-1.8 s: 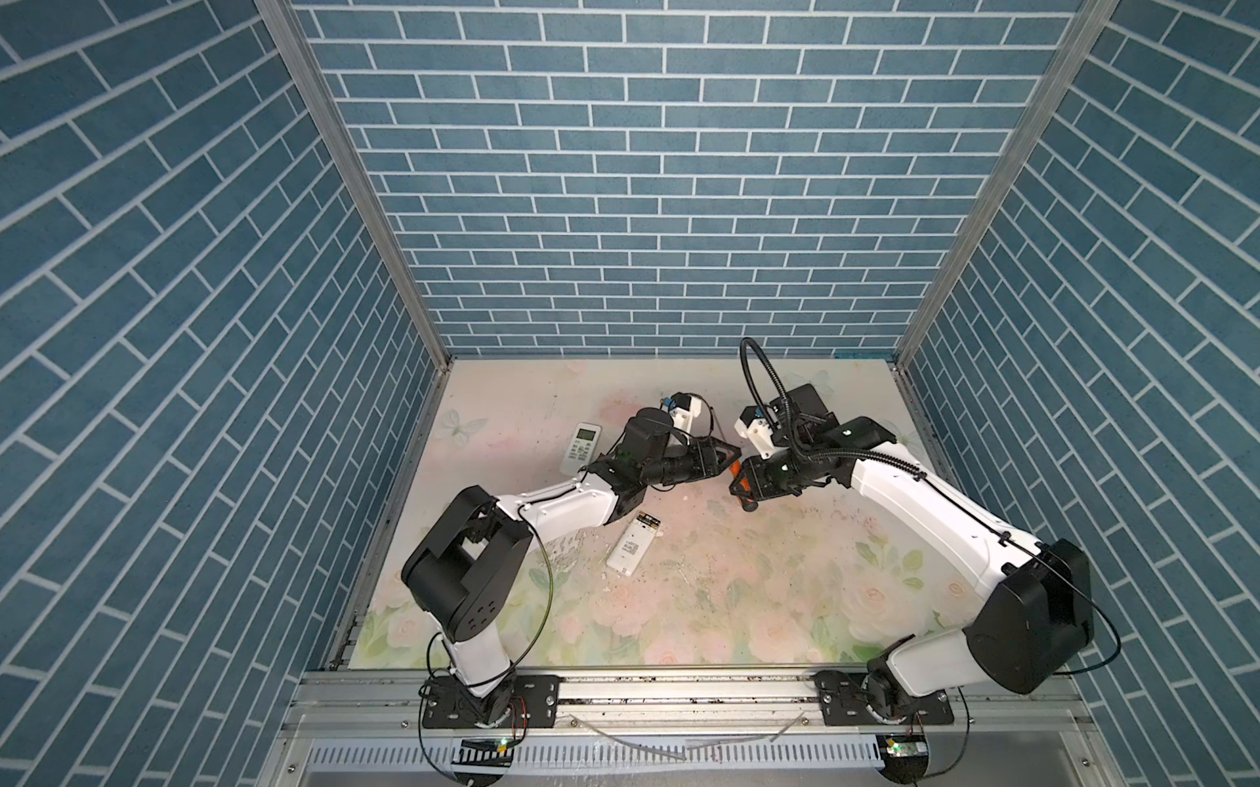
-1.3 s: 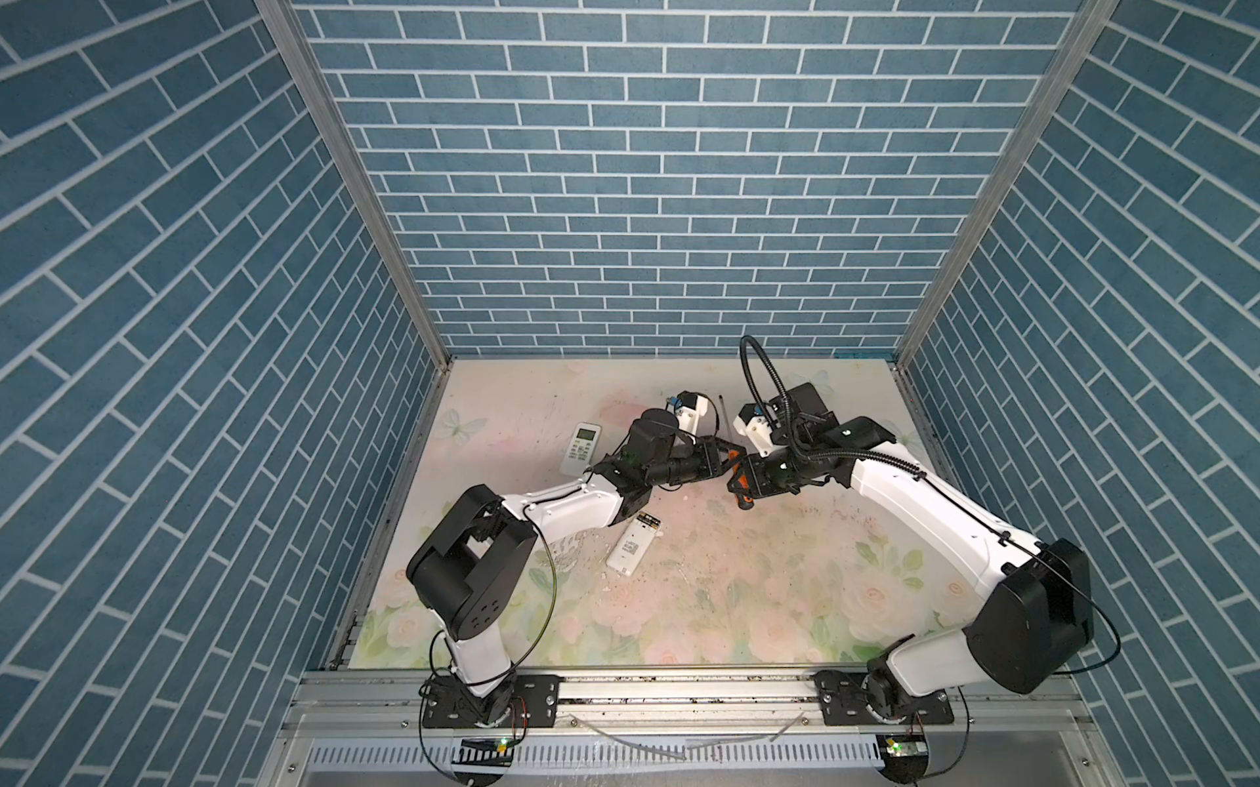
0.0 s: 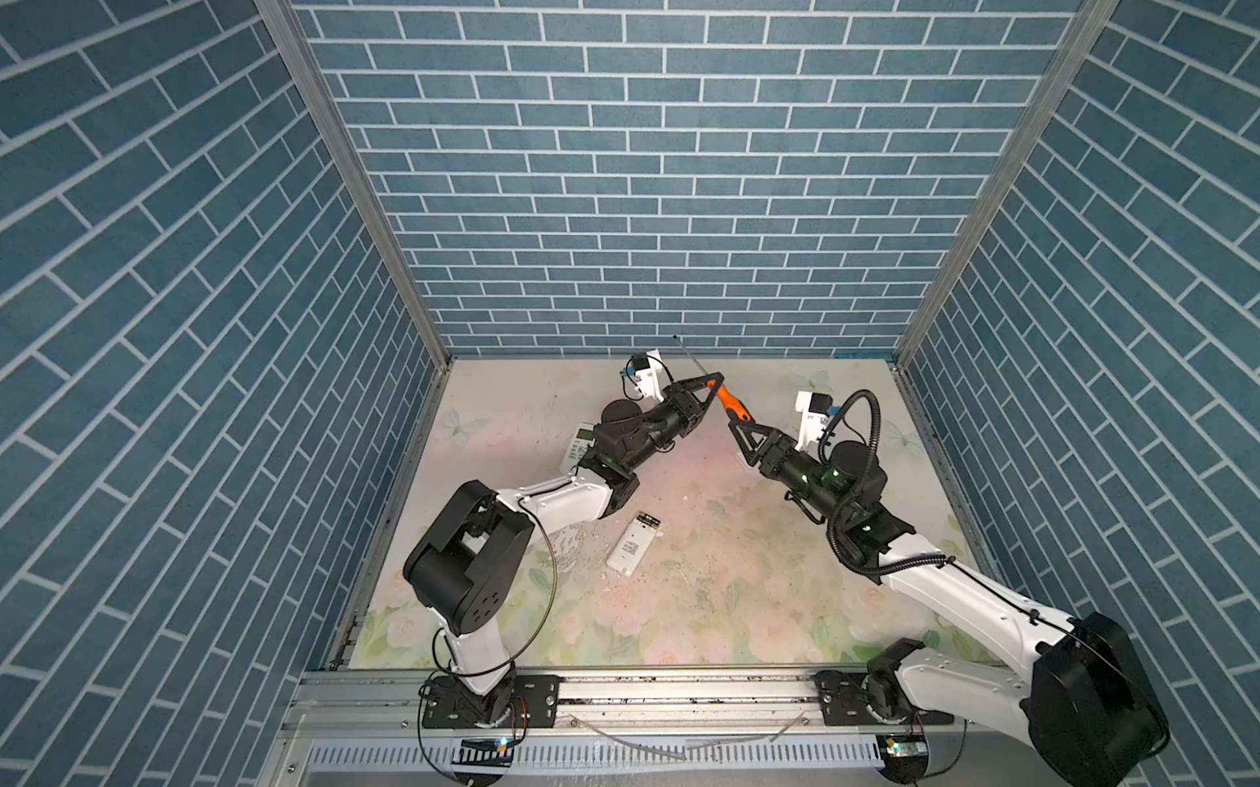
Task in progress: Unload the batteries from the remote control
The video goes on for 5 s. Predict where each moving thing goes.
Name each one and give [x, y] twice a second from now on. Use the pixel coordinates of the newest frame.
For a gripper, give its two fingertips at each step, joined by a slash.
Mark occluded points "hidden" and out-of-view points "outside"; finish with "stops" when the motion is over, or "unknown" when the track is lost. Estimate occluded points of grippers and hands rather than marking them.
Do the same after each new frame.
orange-handled screwdriver: [721, 392] [719, 386] [719, 386] [717, 386] [717, 393] [724, 412] [739, 443] [739, 471] [731, 479] [722, 486] [717, 494]
robot's left gripper: [718, 380]/[720, 375] [716, 374]/[718, 370] [722, 376]/[723, 372] [723, 381]/[724, 376] [723, 382]/[724, 377] [704, 419]/[709, 413] [649, 486]/[661, 482] [604, 535]/[627, 529] [602, 538]/[646, 542] [606, 549]/[644, 561] [621, 540]/[650, 552]
robot's right gripper: [734, 420]/[746, 427] [728, 403]/[735, 408] [720, 387]/[724, 392] [723, 387]/[725, 390] [722, 388]/[724, 391] [732, 409]/[738, 412] [745, 446]/[754, 449] [729, 480]/[739, 483] [725, 479]/[736, 483] [719, 482]/[730, 486] [713, 490]/[724, 494]

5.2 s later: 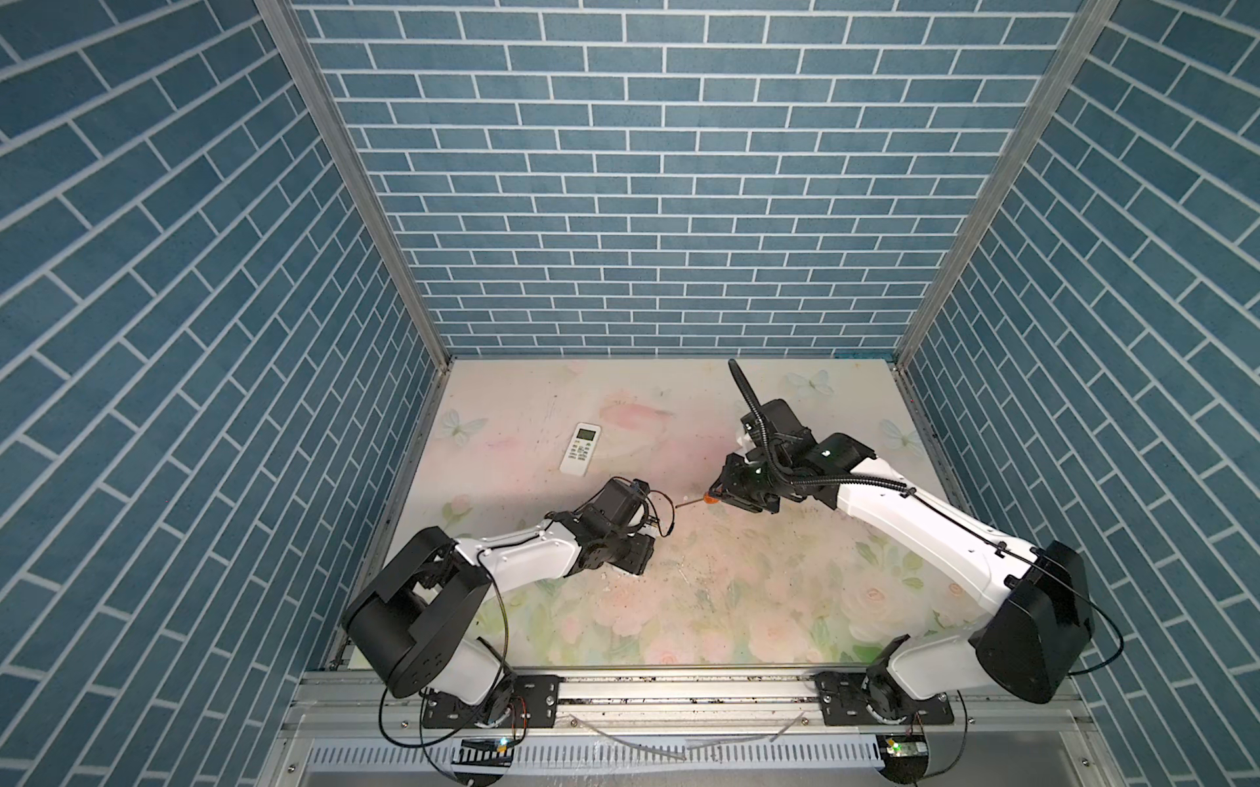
robot's left gripper: [626, 543]/[652, 555] [627, 550]/[656, 562] [616, 556]/[650, 567] [603, 560]/[639, 568] [608, 557]/[643, 568] [621, 554]/[645, 564] stops

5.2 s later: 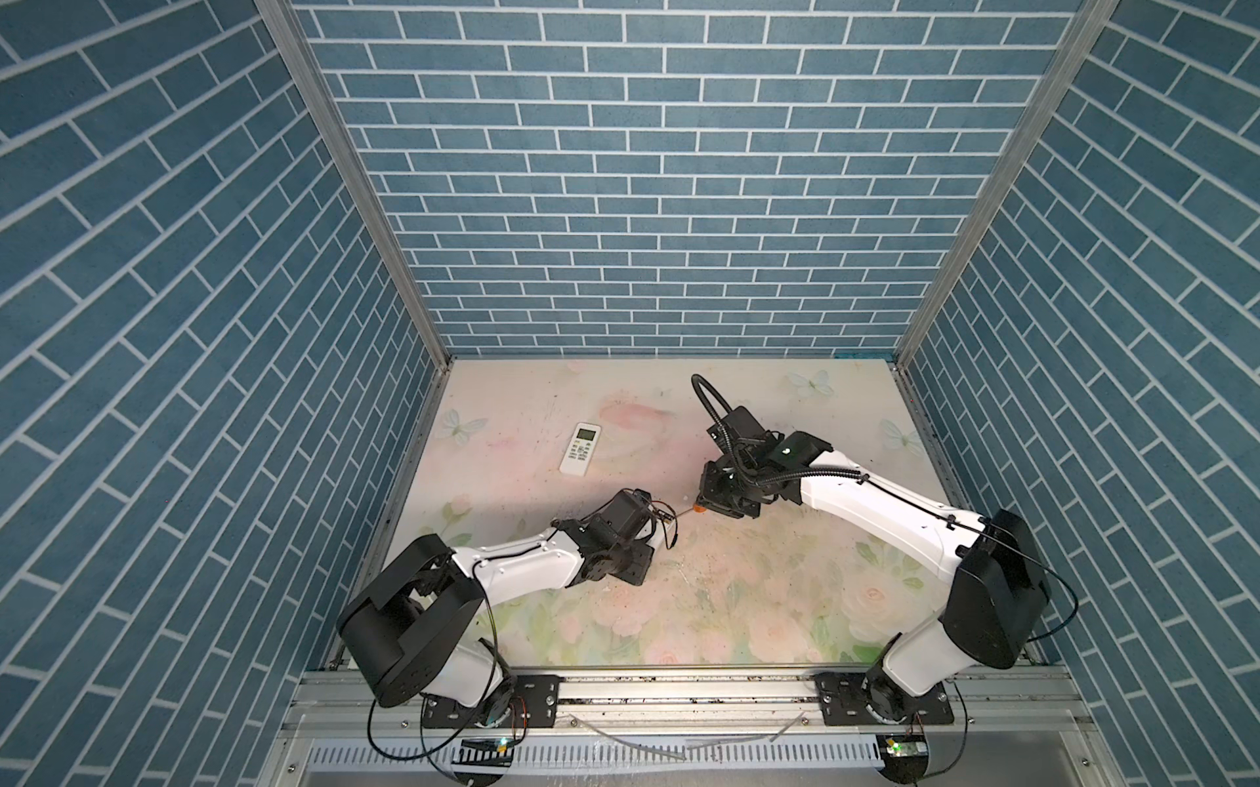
orange-handled screwdriver: [701, 506] [701, 505] [700, 504] [699, 504] [699, 504] [700, 505] [695, 508] [699, 514] [717, 510] [734, 488] [746, 508]
white remote with open battery compartment: [636, 541] [636, 541] [637, 541] [638, 541] [638, 541] [638, 541] [644, 542] [648, 543] [648, 543] [659, 547] [675, 545]
robot's left gripper: [625, 555]/[649, 566] [626, 555]/[649, 566] [626, 555]/[650, 566] [626, 555]/[650, 565] [626, 555]/[650, 565] [626, 555]/[650, 566] [628, 556]/[651, 568] [635, 558]/[657, 572] [635, 558]/[657, 573] [642, 560]/[662, 578] [655, 549]/[672, 571]
robot's right gripper: [699, 501]/[710, 504] [697, 500]/[707, 504] [695, 499]/[706, 503] [693, 499]/[703, 504] [693, 498]/[703, 504] [695, 499]/[704, 505] [692, 504]/[701, 509] [695, 508]/[705, 512] [715, 502]/[726, 506] [733, 486]/[743, 488] [746, 506]/[754, 505]

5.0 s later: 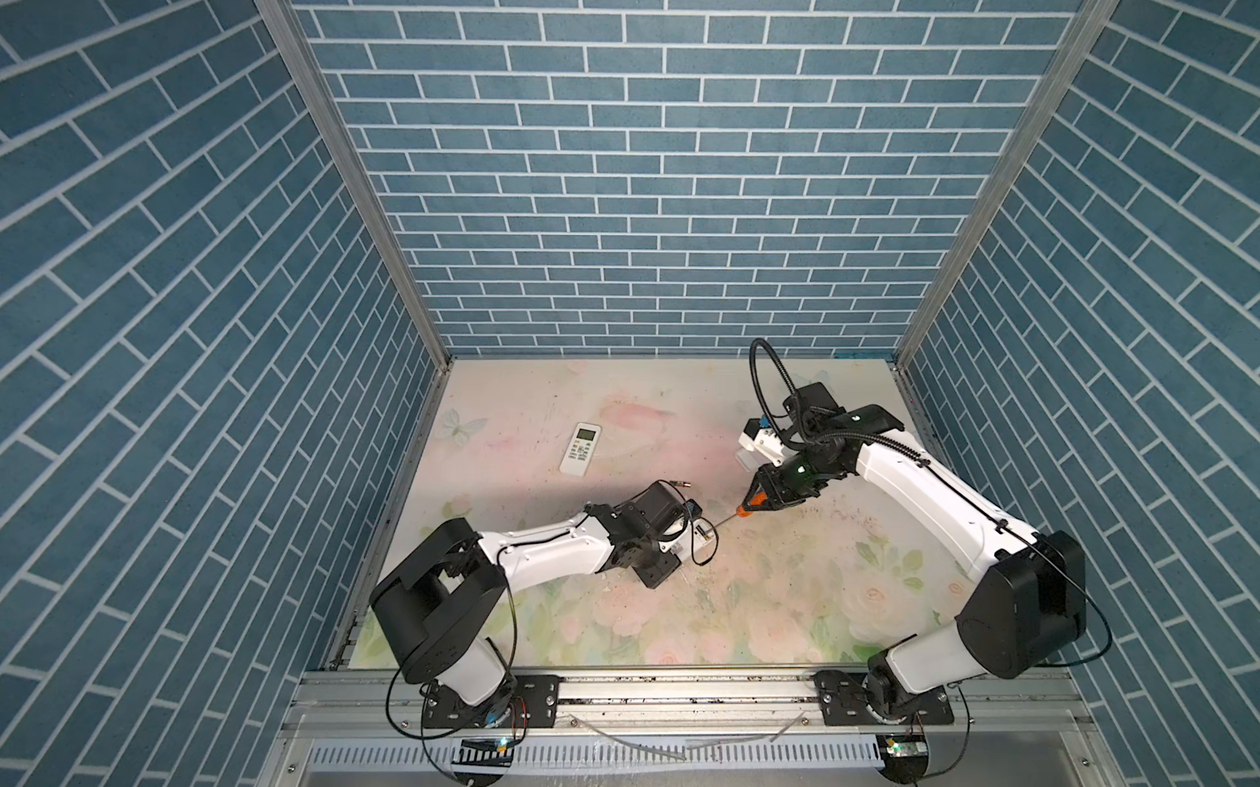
orange-handled screwdriver: [746, 508] [754, 512] [762, 515] [762, 513] [762, 510] [762, 510] [764, 508] [764, 508] [758, 500] [765, 492] [789, 475]
white remote with open battery compartment: [675, 545] [684, 545] [693, 545] [695, 544] [697, 543] [697, 543] [699, 543] [699, 543] [699, 541] [703, 541] [728, 536]
robot's left gripper: [655, 549]/[672, 571] [667, 548]/[681, 571] [668, 548]/[681, 571] [671, 546]/[683, 570] [672, 546]/[684, 570] [672, 546]/[684, 569] [673, 544]/[686, 567] [673, 543]/[687, 566] [675, 543]/[688, 566] [675, 544]/[690, 566] [686, 547]/[703, 566]
robot's right gripper: [746, 506]/[754, 505] [770, 504]/[777, 502] [767, 511]/[774, 510] [766, 507]/[772, 505] [765, 506]/[770, 504] [765, 506]/[770, 505] [767, 505]/[772, 504] [766, 504]/[772, 504] [760, 496]/[767, 496] [771, 489]/[778, 488] [792, 474]/[802, 474]

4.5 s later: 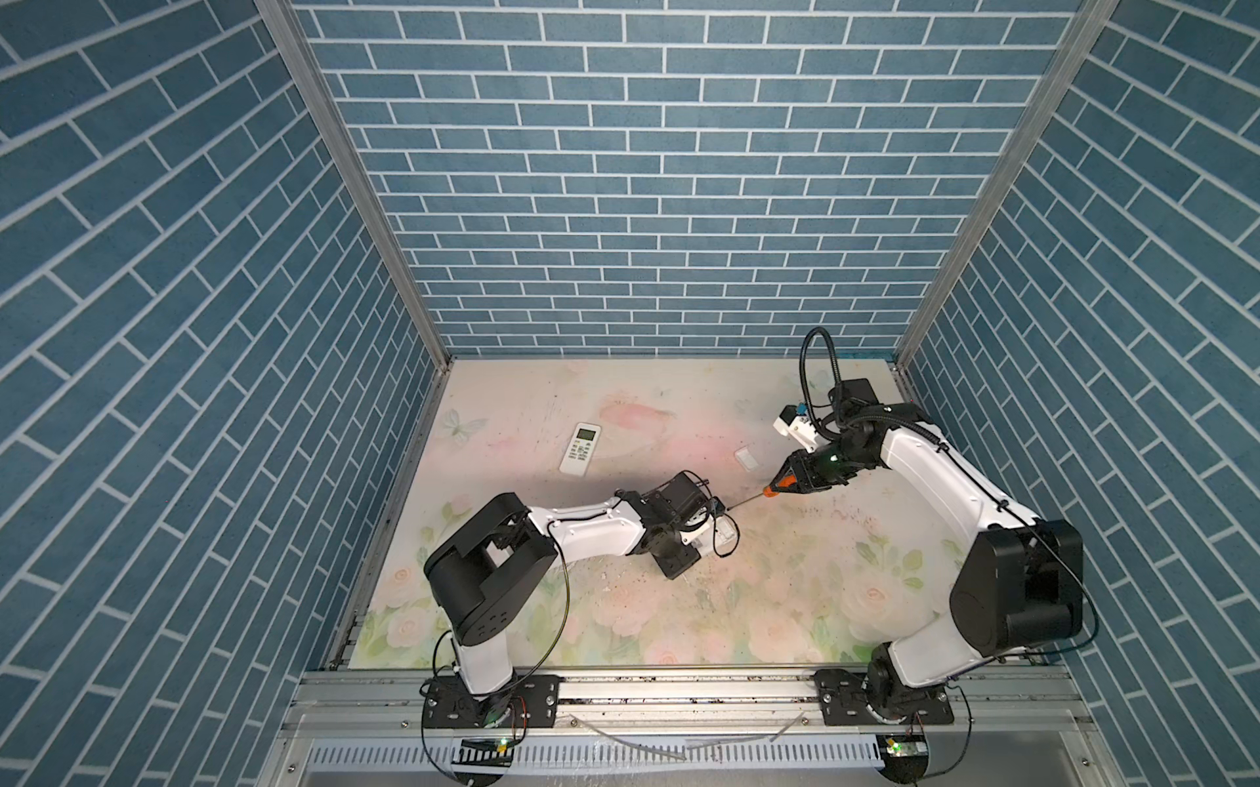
orange-handled screwdriver: [766, 492] [791, 474] [831, 470] [847, 465] [843, 464] [829, 473] [822, 481] [809, 508] stops
white remote with open battery compartment: [703, 541] [729, 535] [753, 527] stops
robot's left gripper: [675, 544]/[690, 566] [689, 547]/[707, 566] [730, 532]/[748, 550] [733, 523]/[757, 545] [721, 511]/[750, 532] [700, 518]/[730, 538] [688, 517]/[718, 537] [682, 515]/[713, 535] [630, 485]/[677, 496] [572, 447]/[620, 449] [560, 442]/[601, 450]
robot's right gripper: [772, 488]/[779, 487] [793, 473]/[803, 473] [827, 467]/[838, 468] [843, 465]/[854, 469] [836, 465]/[845, 468] [817, 474]/[827, 477] [810, 485]/[820, 488] [806, 512]/[822, 518] [806, 519]/[823, 525] [815, 477]/[832, 483] [822, 474]/[839, 479]

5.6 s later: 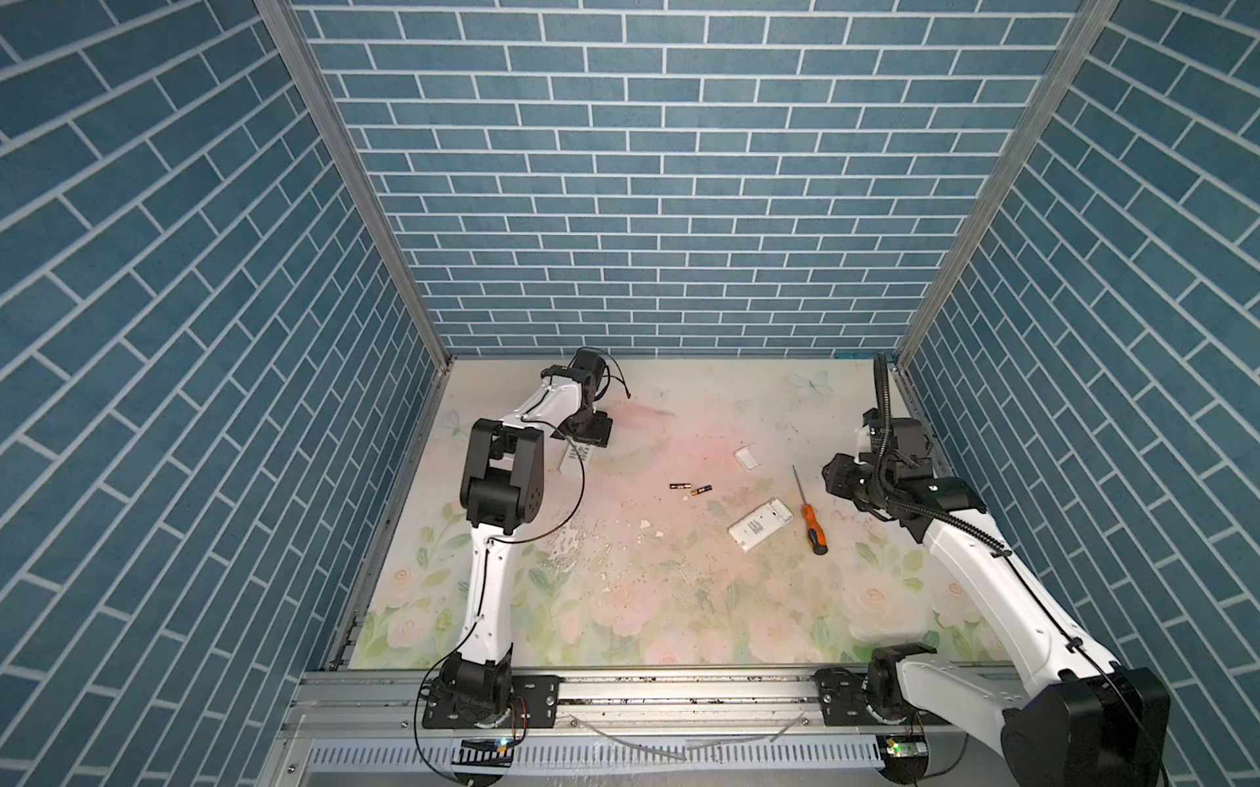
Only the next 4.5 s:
white remote with display: [579, 449] [577, 451] [577, 451] [603, 452] [617, 423] [632, 419] [638, 419] [644, 422] [649, 426] [653, 430]
robot's left gripper: [566, 437]/[599, 443] [564, 448]/[592, 453] [569, 458]/[592, 460] [597, 460]/[618, 453] [615, 429]/[628, 417] [630, 426]/[643, 414] [637, 429]/[651, 417] [643, 429]/[656, 417] [640, 435]/[655, 420] [610, 434]/[635, 416]
robot's right gripper: [824, 470]/[840, 475] [823, 468]/[838, 472] [818, 467]/[831, 471] [772, 461]/[782, 464] [702, 454]/[711, 458] [655, 446]/[669, 444] [652, 443]/[666, 440] [647, 438]/[656, 436] [649, 443]/[656, 441] [658, 446]/[664, 443]

